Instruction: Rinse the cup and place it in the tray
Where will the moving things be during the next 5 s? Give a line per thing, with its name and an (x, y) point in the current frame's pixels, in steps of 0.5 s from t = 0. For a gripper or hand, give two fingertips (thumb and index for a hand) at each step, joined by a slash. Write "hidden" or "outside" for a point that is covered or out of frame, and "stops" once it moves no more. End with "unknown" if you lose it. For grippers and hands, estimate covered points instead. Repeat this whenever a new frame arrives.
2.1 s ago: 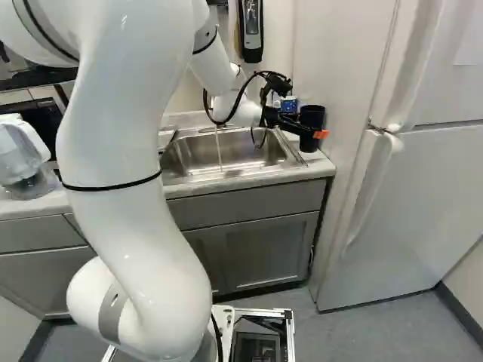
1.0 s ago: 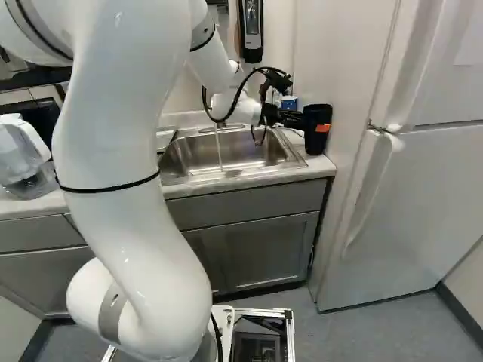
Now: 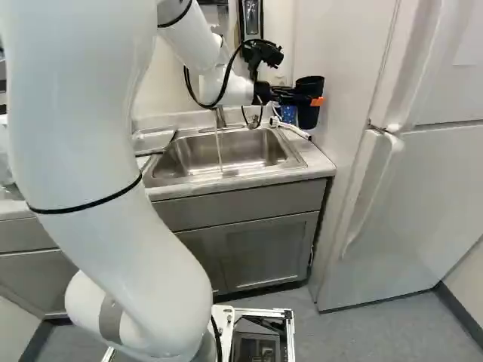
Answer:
dark plastic cup: (309, 103) (306, 88) (301, 73) (291, 63) (280, 54) (271, 53) (268, 58) (266, 64) (264, 72) (263, 77) (261, 77)
robot gripper: (324, 100)/(312, 93) (319, 86)/(307, 80) (315, 70)/(300, 65) (305, 59)/(288, 56) (293, 51)/(274, 48) (284, 47)/(264, 47) (280, 51)/(259, 52) (278, 55)/(256, 58) (277, 62)/(254, 65) (275, 68)/(252, 69) (274, 68)/(251, 70)

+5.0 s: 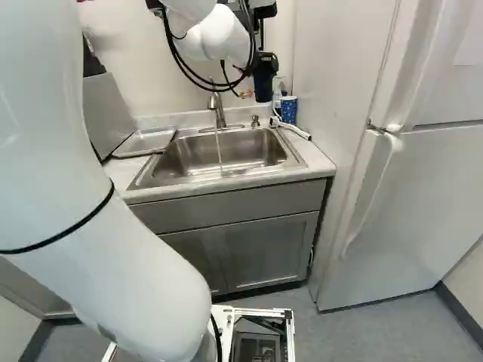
dark plastic cup: (261, 77) (261, 77) (260, 77) (258, 76) (256, 79) (253, 84) (251, 91) (249, 98) (247, 104) (245, 110) (243, 116)
robot gripper: (274, 68)/(251, 70) (272, 68)/(249, 73) (270, 68)/(248, 73) (269, 68)/(246, 73) (266, 71)/(244, 76) (263, 77)/(241, 80) (261, 86)/(240, 87) (260, 92)/(238, 94) (258, 99)/(236, 100) (256, 105)/(235, 106) (254, 110)/(233, 111)

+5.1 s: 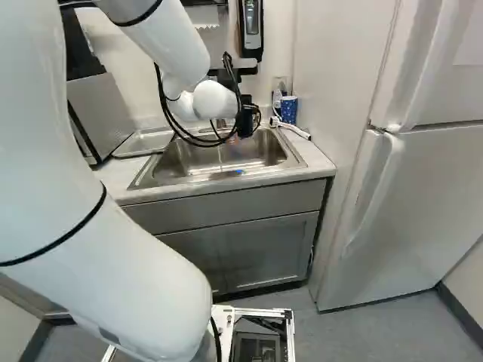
dark plastic cup: (243, 117) (241, 122) (235, 127) (227, 130) (218, 132) stops
robot gripper: (254, 112)/(232, 112) (251, 118)/(230, 118) (245, 122)/(225, 123) (237, 125)/(216, 127) (228, 127)/(208, 129) stops

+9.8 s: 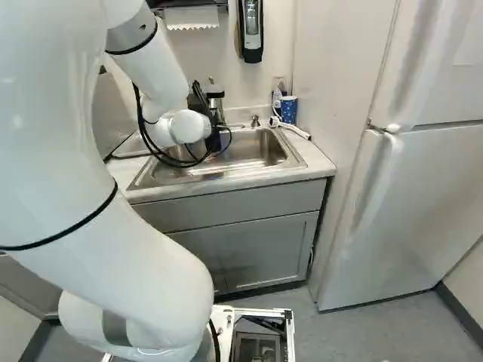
dark plastic cup: (211, 132) (199, 131) (189, 126) (179, 120) (170, 115) (164, 112) (163, 112) (162, 112) (161, 112) (159, 110) (158, 109)
robot gripper: (220, 127)/(201, 130) (208, 125)/(189, 129) (198, 120)/(178, 124) (188, 113)/(169, 118) (180, 107)/(160, 112) (174, 106)/(154, 110) (174, 109)/(154, 107) (174, 112)/(155, 104) (171, 115)/(156, 101) (168, 115)/(157, 99) (165, 116)/(158, 97)

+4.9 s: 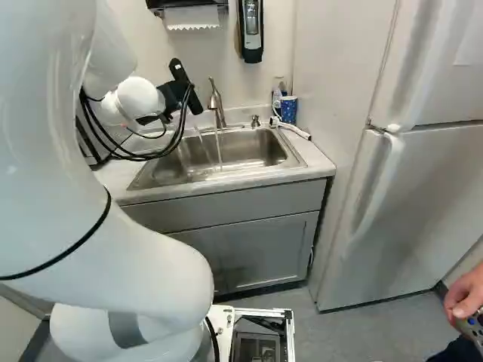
silver game controller: (475, 332) (474, 337) (472, 342) (468, 323) (461, 314) (458, 320) (472, 337) (481, 348) (479, 341) stops
robot gripper: (166, 116)/(158, 97) (163, 116)/(159, 96) (160, 116)/(161, 95) (156, 115)/(162, 94) (155, 114)/(163, 94) (155, 114)/(163, 94) (158, 115)/(162, 95) (161, 116)/(160, 96) (165, 116)/(159, 96) (168, 116)/(157, 98) (170, 115)/(156, 100)
human hand on the left: (456, 313)/(452, 324) (451, 317)/(449, 330) (447, 321)/(445, 336) (440, 301)/(436, 312) (431, 288)/(426, 301) (430, 292)/(427, 306) (460, 320)/(455, 336) (480, 337)/(474, 352) (475, 330)/(469, 344) (473, 326)/(467, 343) (469, 324)/(470, 345)
human hand on the right: outside outside outside (480, 343)/(466, 337) (471, 344)/(454, 343) (461, 351)/(441, 351) outside outside outside outside outside

